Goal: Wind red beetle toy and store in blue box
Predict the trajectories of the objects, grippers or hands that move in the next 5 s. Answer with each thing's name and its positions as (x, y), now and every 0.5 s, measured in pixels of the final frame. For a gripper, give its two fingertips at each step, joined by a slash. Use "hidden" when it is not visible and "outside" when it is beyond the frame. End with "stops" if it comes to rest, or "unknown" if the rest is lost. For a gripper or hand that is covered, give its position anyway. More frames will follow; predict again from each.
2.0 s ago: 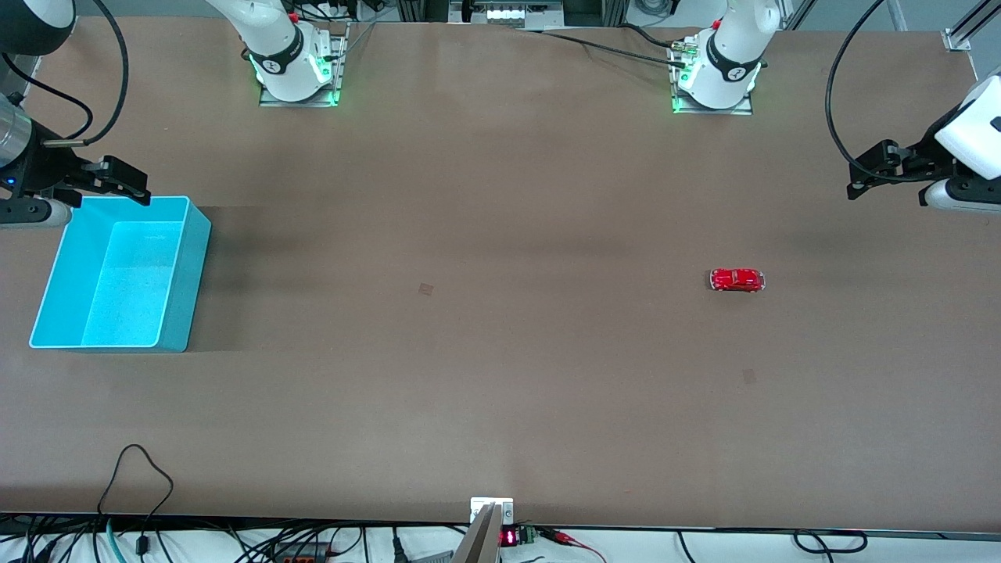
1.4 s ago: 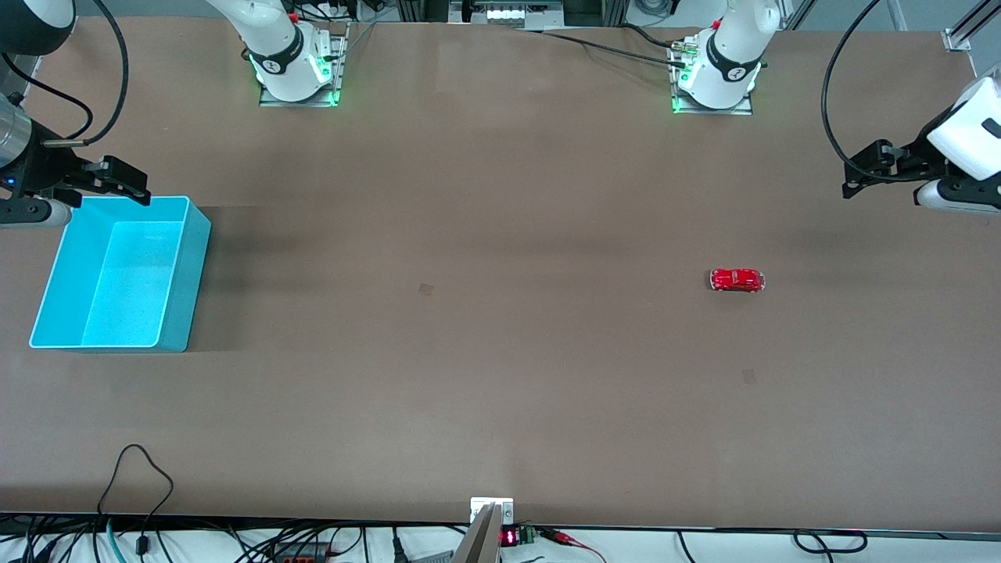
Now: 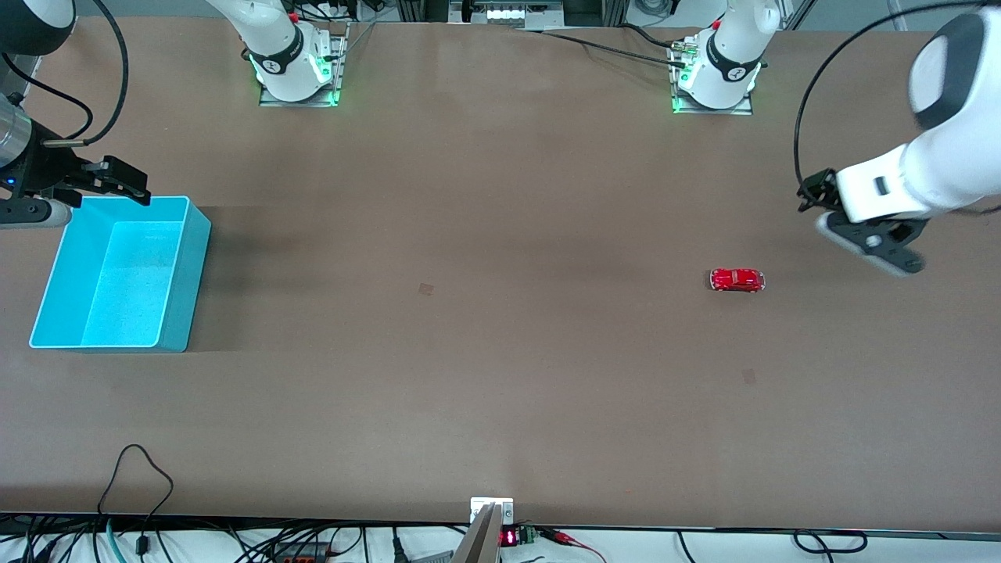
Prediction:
red beetle toy car: (737, 280) (737, 280) (737, 280) (737, 280) (738, 282) (738, 283) (752, 283) (770, 283) (806, 280) (827, 278) (832, 277)
robot's left gripper: (804, 208)/(855, 237) (771, 247)/(796, 288) (747, 255)/(758, 294) (740, 265)/(746, 303) (742, 271)/(745, 296) (742, 274)/(744, 292) (745, 274)/(747, 292) (761, 274)/(763, 292) (811, 271)/(814, 289) (834, 269)/(838, 287) (842, 265)/(847, 287)

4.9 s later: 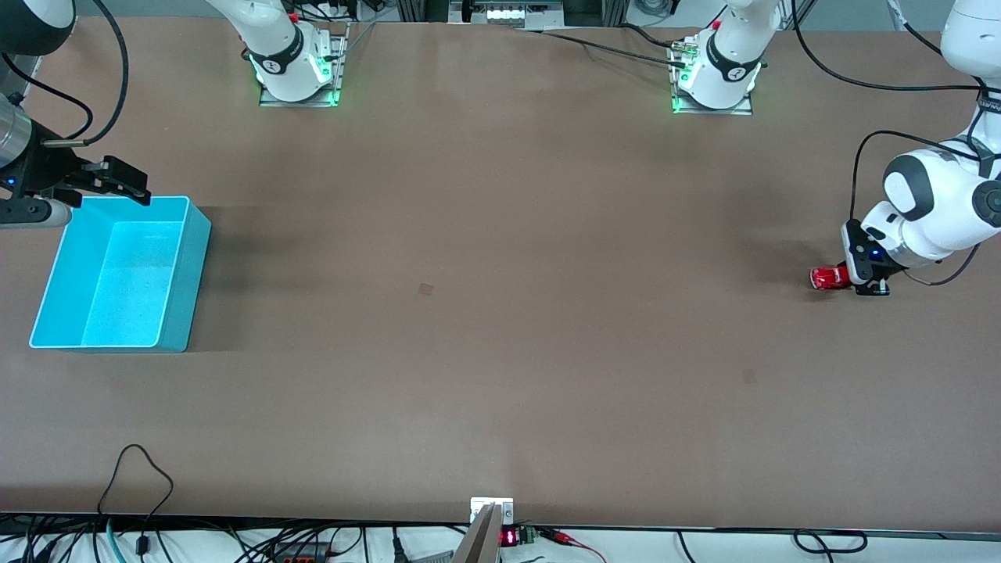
red beetle toy car: (837, 277) (801, 280) (613, 286) (363, 290) (248, 291) stops
robot's left gripper: (842, 268)/(846, 287) (854, 259)/(863, 298) (863, 255)/(873, 297) (863, 257)/(875, 302) (842, 249)/(857, 296) (851, 222)/(886, 264) (838, 207)/(895, 233) (835, 177)/(903, 190) (839, 187)/(908, 189) (829, 178)/(896, 180) (829, 184)/(893, 181)
robot's right gripper: (83, 201)/(145, 200) (83, 201)/(145, 200) (83, 201)/(145, 200) (83, 201)/(145, 200) (83, 201)/(145, 199) (83, 201)/(145, 199) (92, 200)/(154, 198) (109, 203)/(170, 198) (162, 212)/(220, 202) (181, 232)/(231, 213) (194, 259)/(230, 225)

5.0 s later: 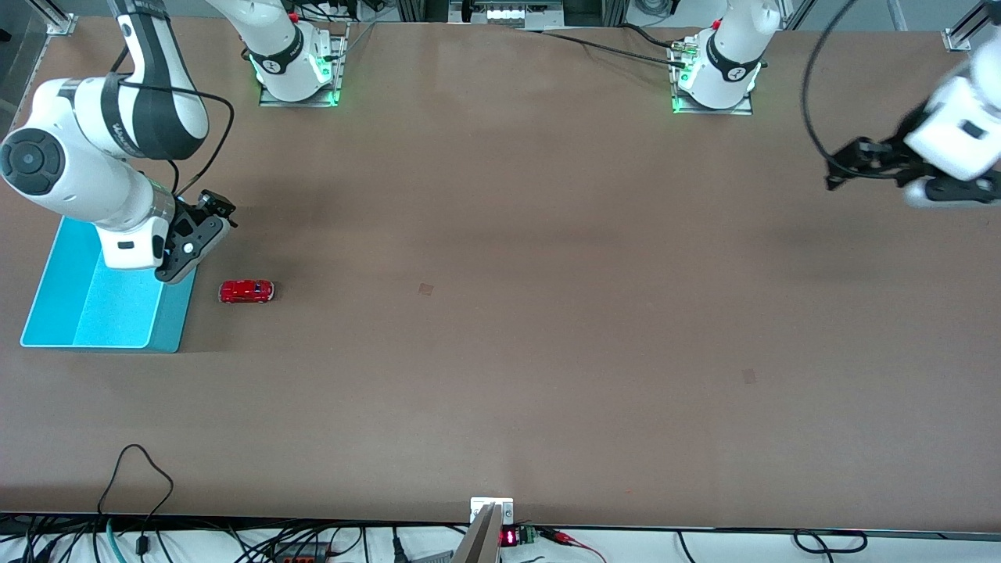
red beetle toy car: (247, 291) (247, 291) (247, 291) (247, 291) (247, 291) (247, 291) (247, 291) (240, 292) (221, 287) (184, 272) (146, 258)
robot's left gripper: (829, 184)/(893, 181) (845, 194)/(907, 190) (860, 192)/(924, 188) (871, 196)/(934, 190) (868, 211)/(929, 206) (857, 207)/(919, 203) (853, 212)/(914, 207) (868, 217)/(933, 212) (863, 211)/(929, 207) (834, 207)/(901, 207) (818, 196)/(884, 199)
robot's right gripper: (194, 259)/(230, 225) (209, 273)/(234, 234) (225, 293)/(236, 254) (237, 301)/(246, 262) (243, 305)/(251, 267) (244, 306)/(253, 269) (248, 299)/(253, 280) (246, 301)/(251, 283) (221, 301)/(231, 281) (184, 298)/(203, 282) (132, 270)/(156, 261)

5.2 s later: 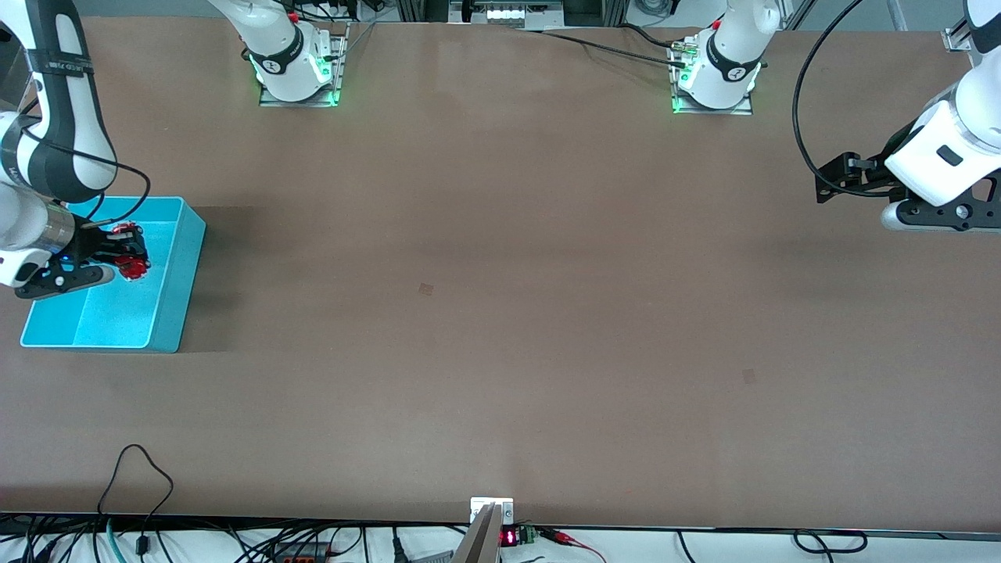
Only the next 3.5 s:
red beetle toy car: (130, 252) (134, 247) (139, 242) (144, 237) stops
robot's left gripper: (821, 196)/(888, 198) (816, 186)/(882, 188) (821, 187)/(887, 189) (829, 189)/(896, 189) (828, 191)/(896, 192) (834, 184)/(903, 184) stops
robot's right gripper: (119, 260)/(142, 254) (117, 259)/(140, 256) (126, 249)/(147, 247) (133, 243)/(154, 242) (133, 242)/(159, 241) (105, 247)/(149, 246) (67, 232)/(120, 226) (81, 218)/(141, 213)

